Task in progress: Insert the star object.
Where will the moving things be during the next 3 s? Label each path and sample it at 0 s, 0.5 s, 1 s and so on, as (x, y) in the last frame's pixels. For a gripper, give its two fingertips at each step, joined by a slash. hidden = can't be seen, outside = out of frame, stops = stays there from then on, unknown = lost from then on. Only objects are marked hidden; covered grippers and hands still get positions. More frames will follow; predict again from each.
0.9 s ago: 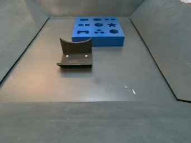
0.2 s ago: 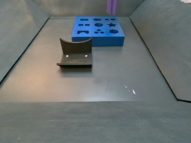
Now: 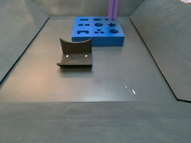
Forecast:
purple star peg: (113, 10) (114, 11) (114, 13) stops
robot gripper: outside outside (110, 1)/(121, 1) (110, 0)/(120, 1) (111, 0)/(121, 1) (111, 4)/(121, 5) (109, 8)/(119, 10)

